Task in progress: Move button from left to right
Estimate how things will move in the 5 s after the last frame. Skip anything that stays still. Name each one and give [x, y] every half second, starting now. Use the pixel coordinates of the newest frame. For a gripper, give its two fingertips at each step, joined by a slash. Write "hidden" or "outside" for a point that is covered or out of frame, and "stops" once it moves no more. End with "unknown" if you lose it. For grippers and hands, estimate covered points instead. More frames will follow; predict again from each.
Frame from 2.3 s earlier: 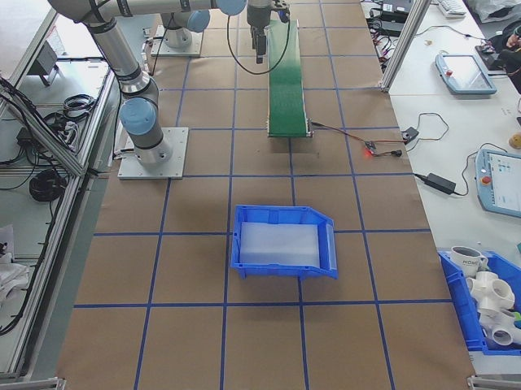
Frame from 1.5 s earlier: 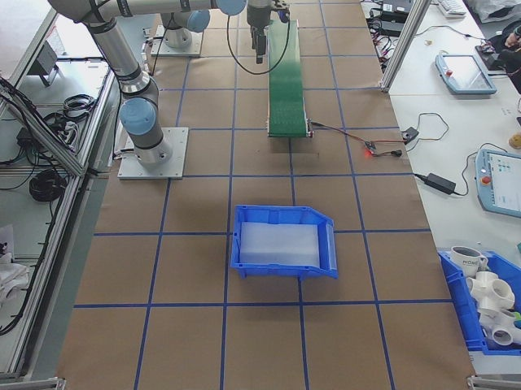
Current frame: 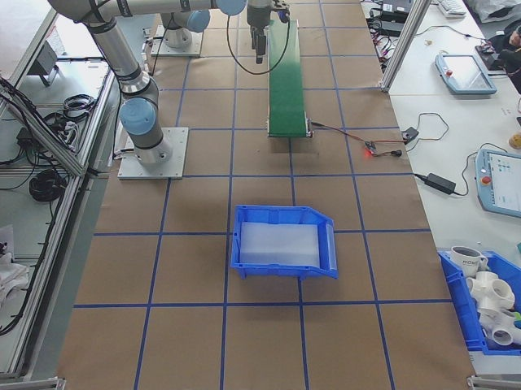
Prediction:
robot's left gripper: outside outside outside outside outside outside outside [290, 8]/[290, 8] [289, 17]/[289, 17] [289, 21]/[289, 21] [283, 23]/[291, 24]
robot's right gripper: [256, 51]/[260, 64] [256, 51]/[260, 64] [256, 51]/[260, 64] [256, 51]/[260, 64] [256, 51]/[260, 64] [256, 51]/[260, 64] [255, 52]/[259, 65] [257, 54]/[260, 67] [271, 65]/[274, 78] [279, 77]/[282, 91] [285, 88]/[288, 105]

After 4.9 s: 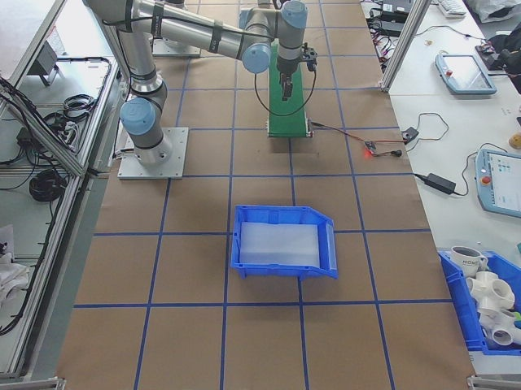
green-capped push button: hidden hidden hidden hidden hidden hidden hidden hidden [285, 90] [286, 100] [292, 109]
robot's left gripper: [286, 23]/[289, 23] [280, 21]/[295, 23] [279, 21]/[295, 23] [274, 8]/[290, 14] outside outside outside outside stops
robot's right gripper: [284, 86]/[286, 102] [288, 92]/[290, 109] [291, 92]/[293, 109] [295, 90]/[297, 107] [297, 88]/[299, 106] [298, 87]/[299, 105] [300, 84]/[299, 102] [297, 73]/[295, 91] [295, 81]/[293, 95] [288, 103]/[288, 105] [288, 112]/[288, 113]

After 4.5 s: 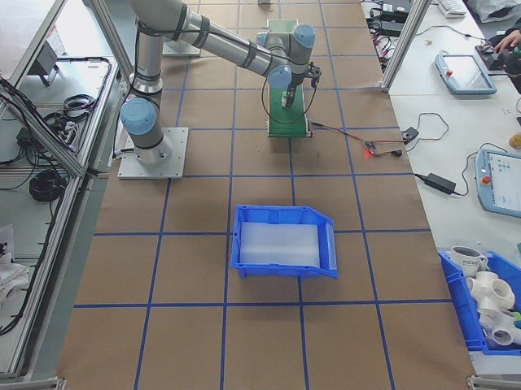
green-capped push button: [286, 100] [292, 109] [294, 124] [288, 151] [281, 178] [280, 199] [283, 218] [286, 236] [287, 242] stops
robot's right gripper: [288, 103]/[288, 105] [288, 112]/[288, 113] [298, 124]/[299, 125] [295, 152]/[296, 154] [283, 178]/[284, 180] [280, 209]/[283, 211] [287, 239]/[293, 241] [277, 239]/[301, 249] [277, 235]/[300, 245] [271, 199]/[298, 210] [281, 143]/[302, 159]

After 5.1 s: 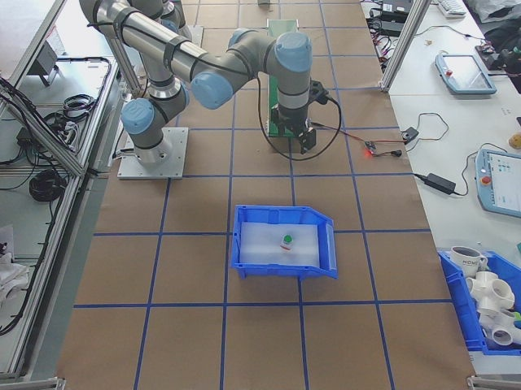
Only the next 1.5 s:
robot's right gripper: [283, 131]/[303, 147] [283, 85]/[295, 101] [273, 59]/[281, 73] [272, 55]/[281, 69]

